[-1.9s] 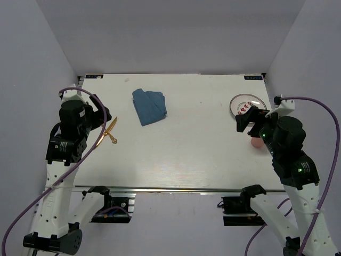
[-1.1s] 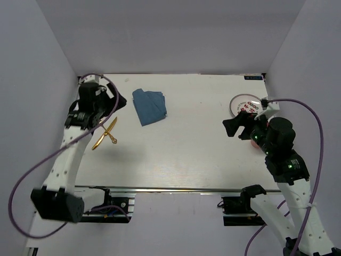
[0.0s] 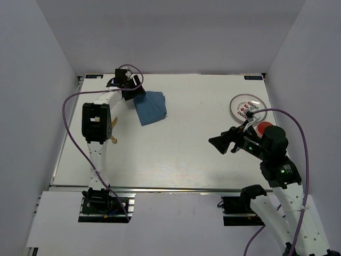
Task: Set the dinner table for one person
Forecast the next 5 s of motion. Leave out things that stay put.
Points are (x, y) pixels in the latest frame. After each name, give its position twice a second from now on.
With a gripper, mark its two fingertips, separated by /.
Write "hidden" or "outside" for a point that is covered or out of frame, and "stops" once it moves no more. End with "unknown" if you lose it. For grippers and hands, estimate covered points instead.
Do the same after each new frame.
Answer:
blue cloth placemat: (150, 107) (152, 107) (159, 105) (163, 125) (164, 130) (170, 129) (189, 125) (186, 127) (175, 134) stops
robot's left gripper: (135, 97)/(145, 92) (142, 92)/(142, 92) (160, 89)/(160, 89) (151, 138)/(160, 141) (133, 145)/(148, 139) (144, 148)/(158, 143) (177, 137)/(191, 134) (135, 141)/(150, 132) (131, 157)/(145, 147) (142, 167)/(155, 158) (153, 162)/(153, 162)
robot's right gripper: (209, 138)/(221, 133) (208, 139)/(220, 134) (207, 130)/(220, 129) (205, 131)/(217, 130) (189, 142)/(199, 142) (189, 140)/(189, 140) (211, 121)/(211, 121) (175, 134)/(175, 134) (169, 130)/(182, 130) (205, 136)/(220, 139) (207, 140)/(220, 144)

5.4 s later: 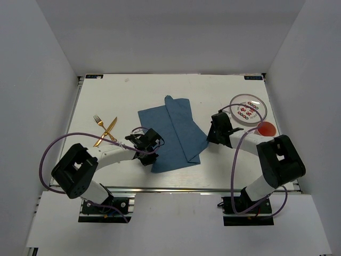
blue cloth placemat: (173, 135) (182, 128) (185, 113) (175, 101) (176, 112) (176, 117) stops
robot's left gripper: (153, 161)/(153, 161) (158, 127)/(158, 127) (148, 89)/(148, 89) (134, 50)/(134, 50) (130, 82)/(130, 82) (120, 126)/(131, 115) (129, 123)/(142, 113) (138, 121)/(151, 113) (145, 119)/(158, 113) (133, 131)/(148, 129) (131, 134)/(146, 132)
robot's right gripper: (208, 138)/(209, 138) (217, 128)/(217, 128) (241, 92)/(241, 92) (226, 47)/(226, 47) (224, 92)/(224, 92) (213, 123)/(227, 127) (217, 112)/(232, 119) (227, 109)/(242, 117) (226, 108)/(241, 111) (225, 108)/(238, 106) (228, 111)/(237, 109)

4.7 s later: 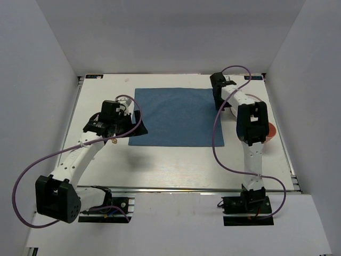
white plate with red pattern: (248, 109) (248, 109) (250, 110) (241, 101) (197, 101) (179, 107) (179, 113) stops
robot's left gripper: (132, 134)/(147, 132) (131, 134)/(146, 132) (131, 135)/(146, 133) (129, 133)/(144, 131) (109, 137)/(126, 130) (99, 136)/(116, 126) (100, 136)/(117, 127) (100, 136)/(116, 127) (101, 136)/(118, 127) (106, 135)/(123, 128) (107, 135)/(124, 128)
robot's right gripper: (225, 110)/(238, 107) (230, 113)/(236, 111) (235, 113)/(236, 113) (228, 102)/(229, 102) (190, 104)/(190, 103) (165, 116)/(165, 116) (169, 123)/(169, 122) (156, 119)/(169, 109) (226, 109)/(245, 113) (253, 120)/(269, 126) (257, 130)/(257, 131)

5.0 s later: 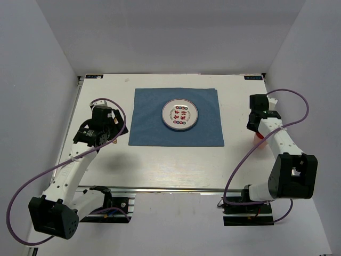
pink cup: (263, 135) (229, 97) (212, 87) (209, 89) stops
robot's left gripper: (107, 135)/(124, 128) (104, 135)/(121, 127) (103, 135)/(120, 127) (103, 135)/(120, 127) (103, 136)/(119, 128) (92, 130)/(107, 121) (89, 135)/(106, 131) (93, 142)/(109, 140) (91, 142)/(106, 140) (95, 139)/(105, 137) (98, 138)/(100, 137)
robot's right gripper: (257, 130)/(257, 130) (216, 91)/(216, 91) (206, 85)/(206, 85) (201, 89)/(203, 89) (195, 81)/(210, 79) (197, 101)/(212, 98) (189, 130)/(200, 126) (187, 137)/(197, 131) stops

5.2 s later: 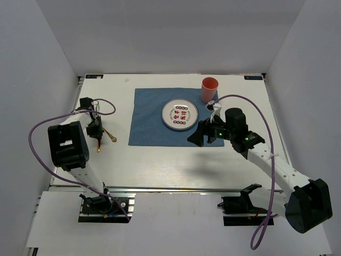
gold knife: (99, 133) (100, 123) (115, 109) (153, 114) (186, 116) (201, 119) (211, 123) stops
robot's left gripper: (98, 138)/(100, 137) (98, 127)/(100, 127) (108, 111)/(110, 110) (157, 118)/(158, 117) (187, 120)/(189, 120) (209, 125)/(211, 125) (211, 127)/(213, 126) (211, 127)/(213, 127) (209, 127)/(222, 121) (195, 116)/(210, 109) (97, 120)/(107, 106)
robot's right gripper: (188, 138)/(198, 132) (188, 138)/(198, 132) (194, 132)/(207, 129) (211, 121)/(228, 123) (220, 119)/(238, 122) (222, 119)/(240, 123) (224, 120)/(242, 124) (225, 122)/(243, 125) (225, 122)/(244, 125) (227, 121)/(245, 124) (215, 127)/(231, 127)

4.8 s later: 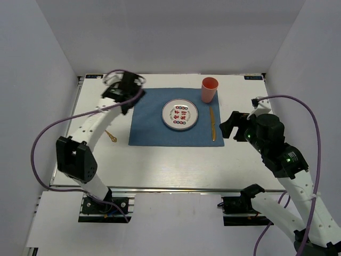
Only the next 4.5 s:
gold fork: (104, 129) (104, 129) (103, 127) (110, 119) (144, 115) (142, 121) stops
robot's left gripper: (128, 108)/(140, 95) (96, 134)/(106, 124) (100, 133)/(102, 131) (112, 109)/(112, 109) (144, 117)/(144, 117) (142, 121)/(142, 121) (140, 120)/(144, 120) (135, 110)/(144, 109) (94, 110)/(114, 103) (78, 137)/(97, 126)
robot's right gripper: (220, 125)/(238, 125) (212, 128)/(228, 127) (212, 128)/(228, 127) (213, 127)/(229, 125) (212, 132)/(227, 127) (212, 133)/(227, 128) (212, 133)/(227, 128) (214, 133)/(230, 129) (246, 122)/(267, 123) (268, 134)/(291, 137)

